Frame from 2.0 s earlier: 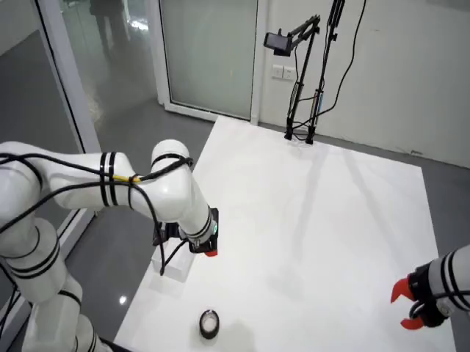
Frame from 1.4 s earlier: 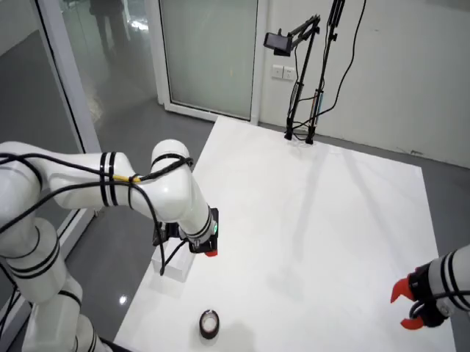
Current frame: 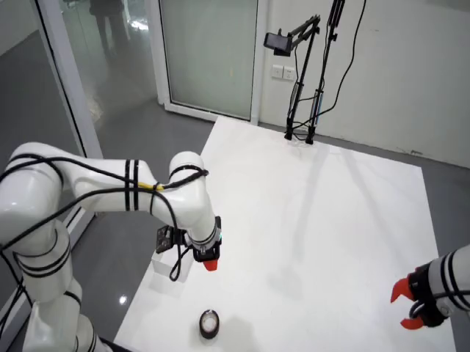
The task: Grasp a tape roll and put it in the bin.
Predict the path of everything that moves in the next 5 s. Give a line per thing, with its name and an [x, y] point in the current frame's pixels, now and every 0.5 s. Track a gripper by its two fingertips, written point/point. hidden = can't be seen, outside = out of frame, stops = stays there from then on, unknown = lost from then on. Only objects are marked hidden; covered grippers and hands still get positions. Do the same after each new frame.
black tape roll: [209, 324] [209, 324] [209, 324] [209, 324] [209, 324] [209, 324] [209, 324] [209, 324] [209, 320] [210, 311] [211, 302]
gripper: [210, 248]/[210, 265] [210, 262]/[209, 283] [206, 272]/[206, 299] [204, 280]/[204, 308] [207, 288]/[206, 316] [208, 293]/[208, 321] [210, 298]/[210, 325] [210, 296]/[210, 323] [211, 309]/[211, 311] [213, 311]/[213, 312] [214, 301]/[214, 302]

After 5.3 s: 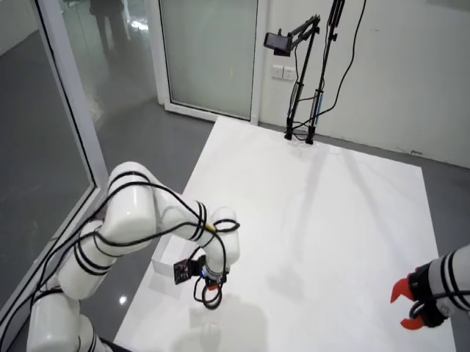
black tape roll: [212, 296] [201, 264] [185, 239] [176, 232] [176, 236] [178, 241] [180, 245] stops
gripper: [212, 285]/[212, 285] [201, 252]/[201, 253] [183, 225]/[183, 226] [173, 223]/[173, 223] [176, 229]/[177, 229] [175, 223]/[184, 244] [180, 234]/[181, 235] [180, 213]/[180, 213] [191, 202]/[191, 202] [208, 226]/[208, 226] [213, 255]/[213, 255]

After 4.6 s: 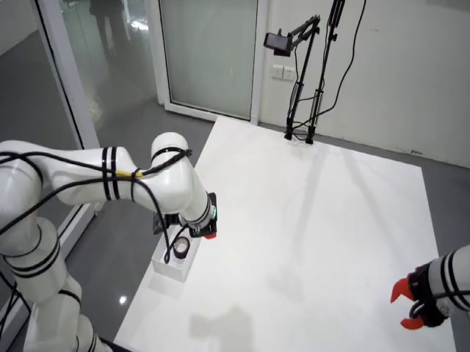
gripper: [210, 233]/[210, 234] [213, 258]/[213, 258] [213, 264]/[213, 265] [213, 266]/[213, 267] [212, 264]/[212, 264] [212, 260]/[212, 261] [211, 250]/[211, 250] [208, 240]/[208, 240] [210, 245]/[210, 245] [210, 246]/[210, 246] [209, 241]/[209, 241]

